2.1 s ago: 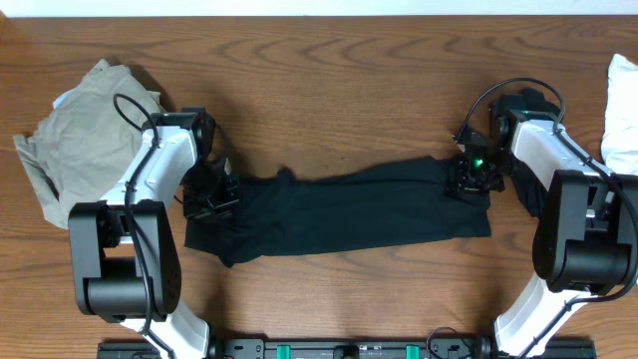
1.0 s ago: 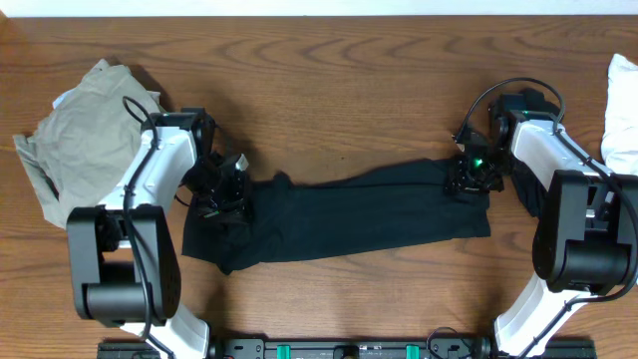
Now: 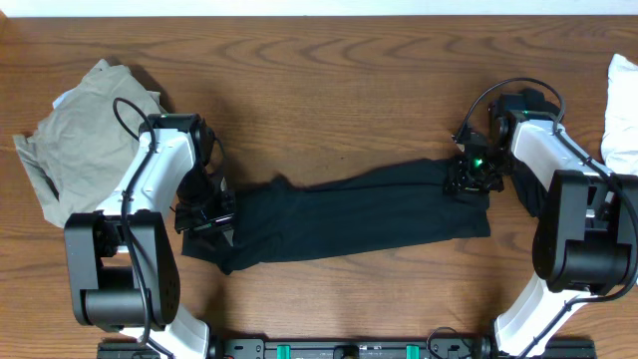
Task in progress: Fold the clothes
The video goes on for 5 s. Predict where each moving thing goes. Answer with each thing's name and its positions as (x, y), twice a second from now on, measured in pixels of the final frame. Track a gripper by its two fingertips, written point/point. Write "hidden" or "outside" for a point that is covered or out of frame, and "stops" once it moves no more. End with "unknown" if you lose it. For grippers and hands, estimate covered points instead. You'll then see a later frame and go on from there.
robot's left gripper: (219, 247)/(234, 243) (226, 206)/(237, 203) (265, 156)/(277, 154) (274, 177)/(285, 174) (268, 181)/(280, 178) (277, 182)/(279, 181) (284, 180)/(285, 180) (296, 186)/(297, 185) (295, 192)/(312, 192) (285, 208)/(286, 208) (298, 207)/(300, 207)

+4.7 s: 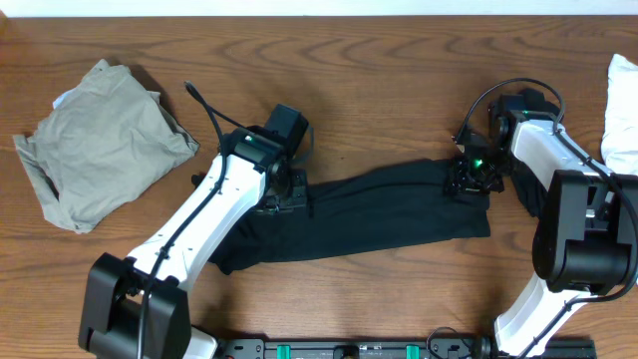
black garment: (337, 213) (337, 213) (338, 213) (339, 213) (340, 213) (347, 207) (354, 202) (354, 202) (354, 202) (350, 201) (348, 199)
robot's left gripper: (290, 201)/(291, 201) (306, 208)/(307, 208) (288, 210)/(299, 210) (263, 211)/(275, 210) (248, 221)/(264, 218) (250, 190)/(269, 188) (249, 182)/(273, 182) (233, 149)/(266, 149) (230, 162)/(264, 161) stops
robot's right gripper: (446, 192)/(453, 193) (447, 192)/(453, 193) (447, 192)/(453, 193) (446, 192)/(454, 193) (446, 192)/(454, 193) (452, 204)/(457, 205) (457, 205)/(462, 207) (478, 179)/(487, 181) (479, 202)/(504, 211) (455, 207)/(481, 218) (442, 202)/(465, 210)

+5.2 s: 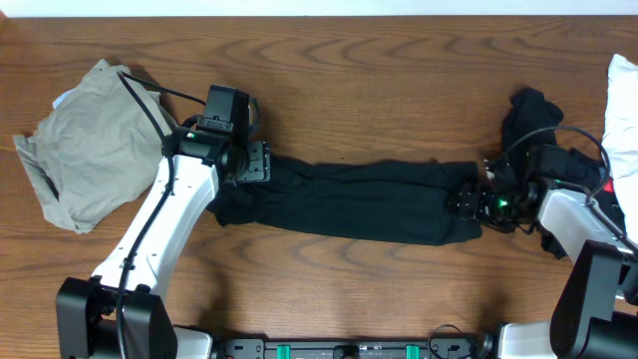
black garment: (348, 199) (348, 199) (348, 199) (348, 199) (348, 199) (346, 201) (364, 199) (383, 195) (360, 195) (356, 194) (355, 193)
robot's right gripper: (449, 205)/(473, 215) (459, 202)/(486, 216) (461, 197)/(487, 211) (462, 192)/(483, 203) (453, 192)/(472, 202) (459, 204)/(459, 204) (532, 177)/(532, 177) (495, 176)/(496, 176) (436, 172)/(437, 172) (385, 172)/(398, 172) (378, 177)/(391, 176)

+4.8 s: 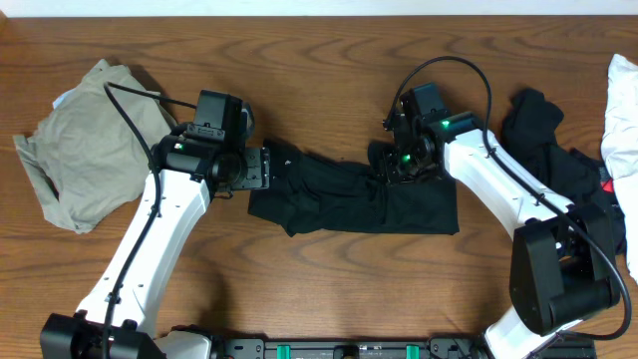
robot's left gripper: (232, 169)/(267, 168) (232, 171)/(267, 171) (243, 163)/(283, 161) (239, 168)/(277, 165) (262, 177)/(292, 176) (257, 171)/(289, 171) (244, 168)/(278, 166) (244, 171)/(278, 168) (252, 174)/(280, 171) (268, 179)/(289, 178) (270, 180)/(298, 178)
robot's right gripper: (378, 176)/(392, 175) (383, 190)/(397, 189) (380, 187)/(393, 186) (389, 168)/(404, 167) (389, 179)/(404, 177) (389, 179)/(404, 178) (388, 181)/(403, 180) stops

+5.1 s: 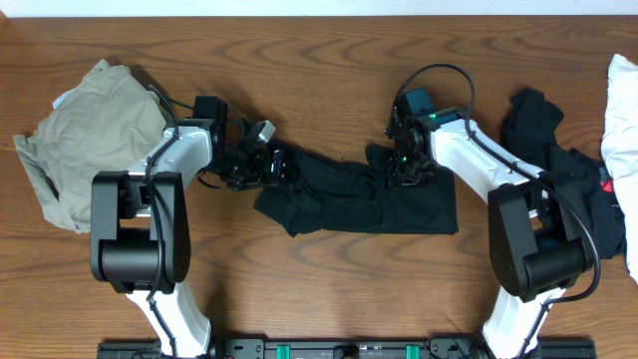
black garment: (357, 194) (359, 194) (360, 195) (346, 198) (289, 188) (286, 175) (305, 181) (310, 183) stops
robot's left gripper: (272, 181)/(299, 179) (276, 189)/(293, 188) (284, 194)/(285, 194) (263, 192)/(264, 192) (204, 173)/(205, 173) (232, 135)/(233, 135) (323, 163)/(326, 165) (325, 172)/(344, 181) (276, 150)/(297, 155) (247, 148)/(268, 150) (251, 159)/(271, 161)
robot's right gripper: (386, 185)/(400, 184) (386, 185)/(400, 184) (386, 185)/(400, 184) (385, 188)/(398, 188) (409, 158)/(425, 159) (435, 160)/(451, 162) (436, 164)/(452, 165) (436, 165)/(452, 166) (407, 168)/(424, 166) (362, 184)/(377, 179) (346, 187)/(361, 184)

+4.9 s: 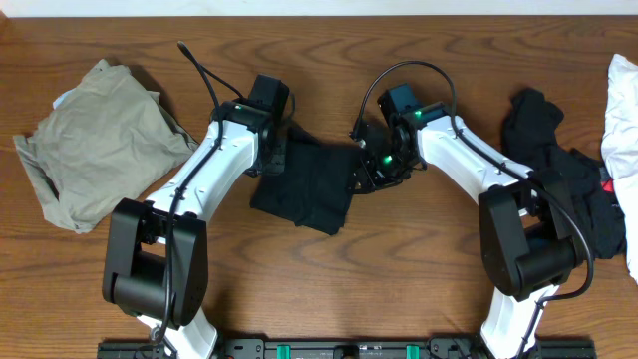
robot's left gripper: (250, 160)/(270, 162) (251, 161)/(271, 163) (258, 169)/(270, 171) (259, 178)/(266, 179) (263, 110)/(271, 111) (323, 131)/(327, 131) (329, 166)/(332, 164) (326, 163)/(334, 158) (314, 143)/(328, 142) (315, 195)/(329, 193) (314, 178)/(329, 180)
robot's right gripper: (348, 189)/(362, 186) (341, 185)/(348, 184) (371, 194)/(371, 194) (377, 190)/(382, 189) (403, 172)/(411, 171) (404, 165)/(413, 164) (405, 169)/(414, 168) stops

